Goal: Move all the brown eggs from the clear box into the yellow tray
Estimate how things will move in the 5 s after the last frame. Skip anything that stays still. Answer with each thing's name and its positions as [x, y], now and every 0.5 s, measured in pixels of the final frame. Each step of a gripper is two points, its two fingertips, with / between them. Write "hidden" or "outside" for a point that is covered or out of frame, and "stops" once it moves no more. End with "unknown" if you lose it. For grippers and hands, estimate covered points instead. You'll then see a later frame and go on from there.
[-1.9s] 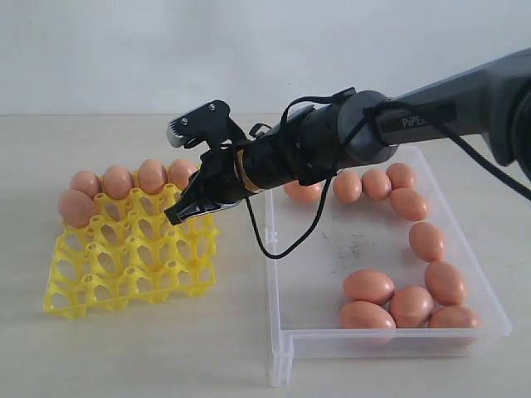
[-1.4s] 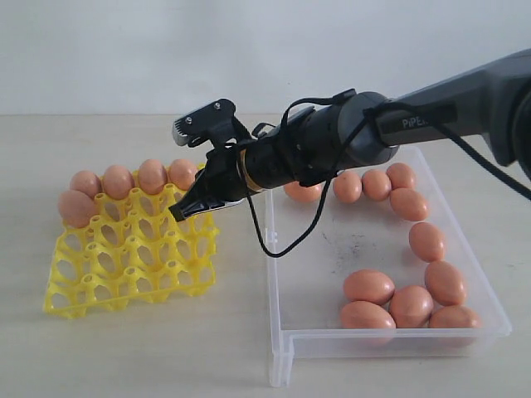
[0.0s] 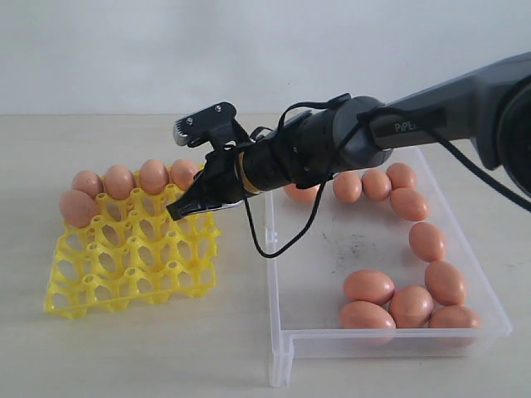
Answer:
brown egg: [426, 241] [426, 241] [426, 241] [426, 241] [430, 241] [430, 241] [430, 241] [430, 241] [424, 249] [405, 218] [382, 178]
brown egg: [368, 286] [368, 286] [368, 286] [368, 286] [371, 285] [371, 285] [371, 285] [371, 285] [374, 285] [372, 268] [369, 245]
yellow egg tray: [134, 245] [137, 245] [141, 245] [156, 238] [164, 242] stops
robot's right gripper: [193, 195]/[193, 195] [186, 195]/[186, 195] [200, 196]/[200, 195] [219, 200]/[219, 200] [215, 162]/[215, 162] [319, 88]/[319, 88] [404, 194]/[404, 194] [405, 233]/[440, 219] [401, 254]/[435, 240] [400, 260]/[427, 249] [357, 171]/[385, 164]

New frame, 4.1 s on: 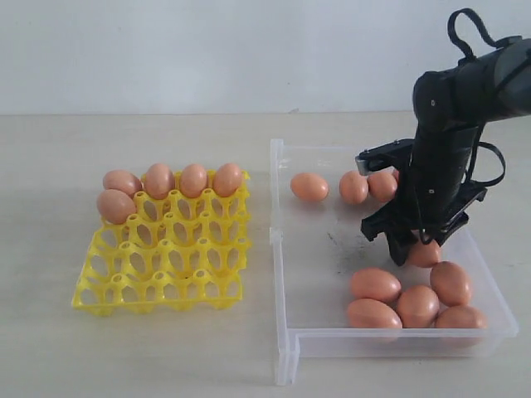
brown egg: [422, 250] [400, 210] [378, 170] [273, 103] [176, 117] [153, 167] hidden hidden hidden [159, 202] [159, 202]
brown egg: [375, 285] [372, 263] [368, 241] [368, 219] hidden [375, 216] [383, 217] [390, 218] [397, 219] stops
yellow egg tray: [164, 242] [164, 242] [164, 242] [164, 242] [164, 242] [164, 242] [168, 241] [173, 239] stops
robot's right gripper: [399, 261]/[432, 248] [392, 253]/[419, 242] [357, 158]/[386, 152] [250, 110]/[282, 95] [149, 121]/[181, 107] [128, 173]/[151, 159] [129, 191]/[150, 178] [133, 195]/[154, 182] [123, 189]/[154, 173] [131, 140]/[132, 139] [295, 90]/[295, 90]

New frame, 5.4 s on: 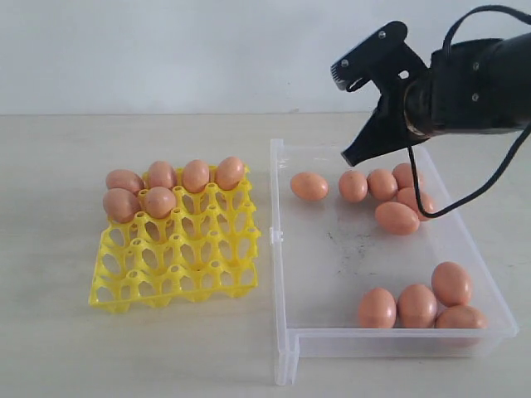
brown egg: [397, 219] [397, 219] [397, 222] [394, 228] [389, 226] [361, 207] [271, 162] [198, 129] [195, 149] [192, 169] [190, 183]
robot's right gripper: [386, 121]/[386, 121] [389, 194]/[389, 194] [377, 228]/[402, 196] [380, 245]/[399, 217] [372, 236]/[392, 218] [346, 199]/[369, 187] [266, 107]/[296, 92] [155, 152]/[179, 135] [161, 176]/[184, 160] [172, 183]/[195, 171] [167, 188]/[198, 172]

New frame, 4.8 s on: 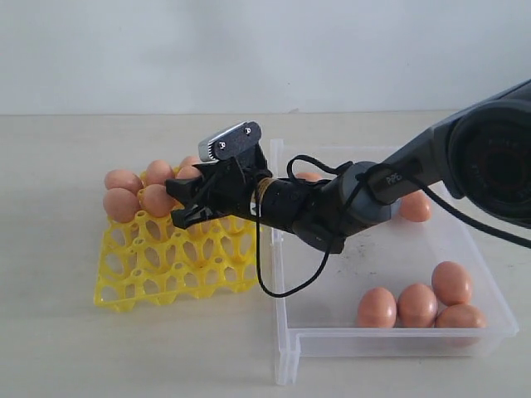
brown egg: [190, 181] [191, 187] [192, 194] stops
brown egg: [412, 205] [412, 205] [412, 205] [412, 205] [412, 205] [411, 206] [409, 204] [399, 177] [356, 122] [257, 130] [226, 158]
robot's right gripper: [170, 185]/[193, 172] [164, 178]/[197, 162] [185, 131]/[187, 130] [359, 105]/[359, 104] [417, 168]/[417, 168] [393, 207]/[422, 183] [387, 215]/[408, 200] [372, 163]/[398, 152] [340, 126]/[370, 117] [231, 120]/[255, 108] [204, 162]/[223, 151]

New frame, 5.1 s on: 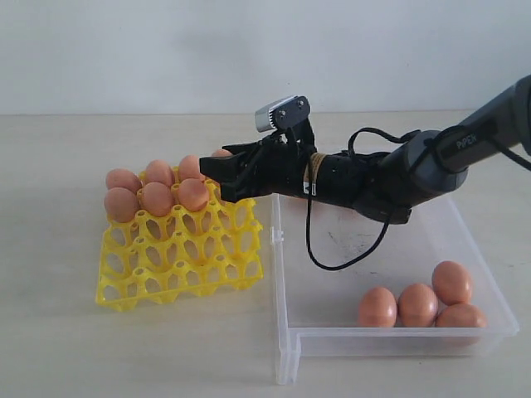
brown egg: [223, 163] [222, 168] [222, 173] [223, 175] [225, 177] [227, 185] [228, 190] stops
robot's right gripper: [204, 164]/[223, 153] [203, 172]/[221, 161] [203, 173]/[222, 162] [204, 173]/[222, 162] [203, 175]/[225, 162] [198, 152]/[221, 139] [269, 76]/[269, 76] [486, 148]/[487, 148] [431, 241]/[454, 233] [422, 280]/[468, 267] [421, 299]/[466, 287]

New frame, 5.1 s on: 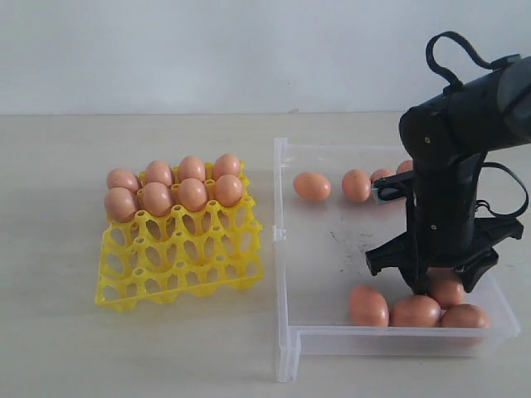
brown egg: [444, 287] [373, 229] [323, 177] [156, 119] [111, 190] [112, 201] [114, 213] [119, 222] [121, 226] stops
robot's right gripper: [421, 298]/[464, 287] [371, 255]/[403, 247] [303, 179]/[333, 171] [133, 135]/[165, 118] [91, 207]/[117, 184] [92, 227]/[116, 206] [94, 225]/[121, 202] [93, 209]/[123, 186] [198, 99]/[199, 98] [384, 149]/[384, 149] [376, 170]/[407, 161]

